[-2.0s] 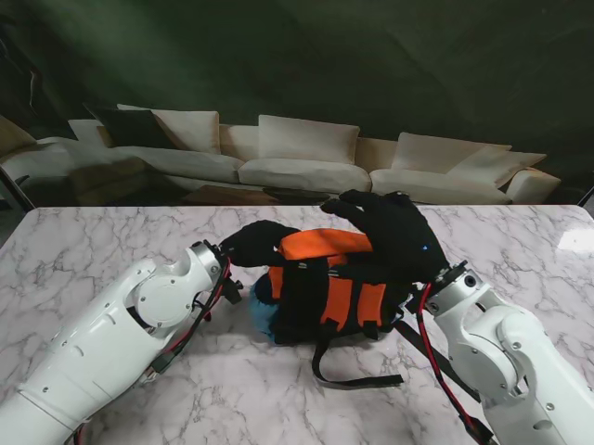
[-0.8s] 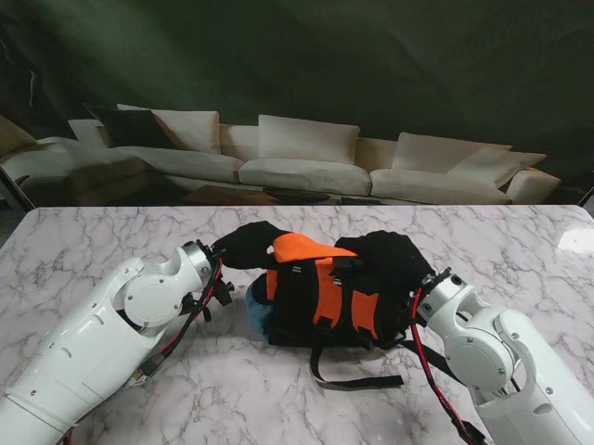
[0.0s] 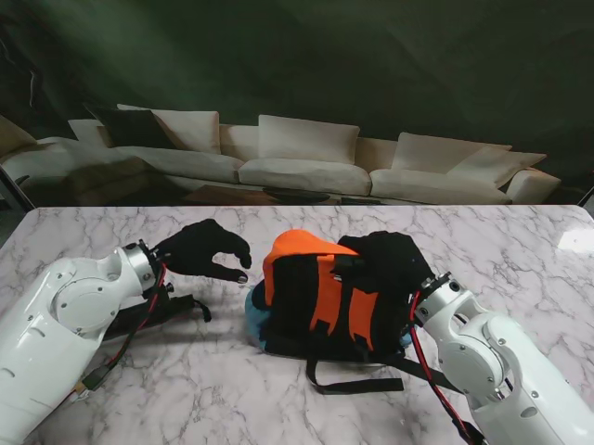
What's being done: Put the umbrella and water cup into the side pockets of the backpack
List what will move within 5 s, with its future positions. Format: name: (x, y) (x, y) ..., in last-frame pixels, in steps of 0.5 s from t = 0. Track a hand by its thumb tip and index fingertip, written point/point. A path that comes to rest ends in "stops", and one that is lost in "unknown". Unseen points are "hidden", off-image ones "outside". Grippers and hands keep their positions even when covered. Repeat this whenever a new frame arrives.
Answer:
folded black umbrella: (130, 319) (130, 319) (130, 319) (130, 319) (130, 319) (130, 319) (130, 319) (130, 319) (130, 319) (129, 318) (128, 306)
left robot hand: (247, 279)/(248, 266) (263, 301)/(272, 292) (268, 311)/(273, 295) (247, 285)/(259, 263) (218, 284)/(232, 257) (158, 307)/(164, 268) (130, 327)/(129, 286) (121, 339)/(120, 300) (117, 340)/(121, 307) (116, 336)/(122, 307) (115, 325)/(117, 296)

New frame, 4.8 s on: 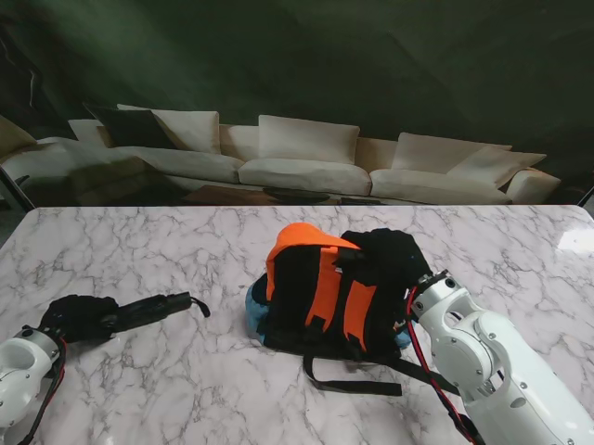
folded black umbrella: (128, 316) (127, 288) (146, 238) (192, 212) (257, 223) (267, 244) (269, 247) (266, 234) (271, 232) (279, 227) (291, 222)
left robot hand: (115, 335)/(119, 305) (115, 310)/(113, 281) (138, 262)/(130, 232) (182, 239)/(172, 207) (240, 251)/(234, 216) (254, 274)/(253, 238) (259, 282)/(258, 244) (262, 269)/(255, 235) (273, 268)/(263, 236) (284, 261)/(273, 232) (300, 256)/(287, 226)

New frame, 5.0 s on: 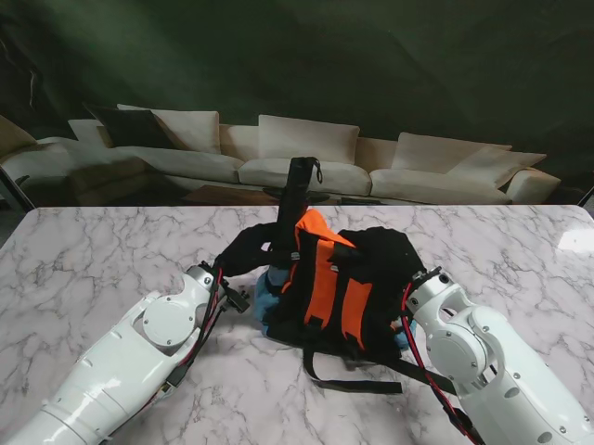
orange and black backpack: (331, 290) (337, 292) (335, 293) (333, 292) (332, 292) (333, 290) (333, 288) (330, 287) (324, 286) (319, 286) (308, 289)
folded black umbrella: (291, 222) (295, 229) (284, 241) (272, 249) (269, 260) (267, 262) (270, 259) (268, 259) (259, 262) (251, 265) (239, 273)
left robot hand: (300, 256)/(287, 226) (308, 261)/(292, 232) (298, 274)/(279, 240) (286, 278)/(266, 241) (281, 289)/(265, 254) (273, 282)/(265, 243) (271, 269)/(269, 235) (264, 264)/(265, 239) (251, 262)/(253, 240) (238, 260)/(240, 242) (234, 262)/(236, 246)
right robot hand: (330, 268)/(338, 235) (329, 272)/(337, 239) (329, 272)/(337, 240) (327, 273)/(334, 240) (326, 273)/(333, 240) (325, 273)/(331, 239) (324, 273)/(330, 238) (321, 271)/(327, 236) (317, 267)/(323, 232) (313, 264)/(318, 229) (305, 263)/(305, 227)

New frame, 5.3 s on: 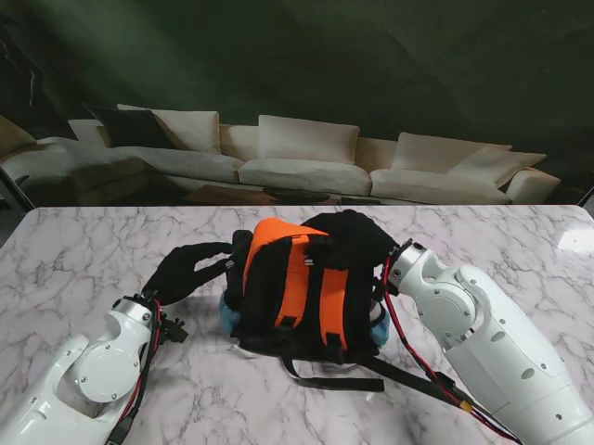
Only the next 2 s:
left robot hand: (233, 263)/(235, 248) (233, 263)/(234, 249) (231, 262)/(233, 247) (228, 258)/(231, 244) (227, 250)/(228, 239)
right robot hand: (304, 261)/(301, 225) (310, 245)/(300, 193) (333, 209)/(328, 151) (392, 196)/(397, 142) (382, 249)/(387, 222)

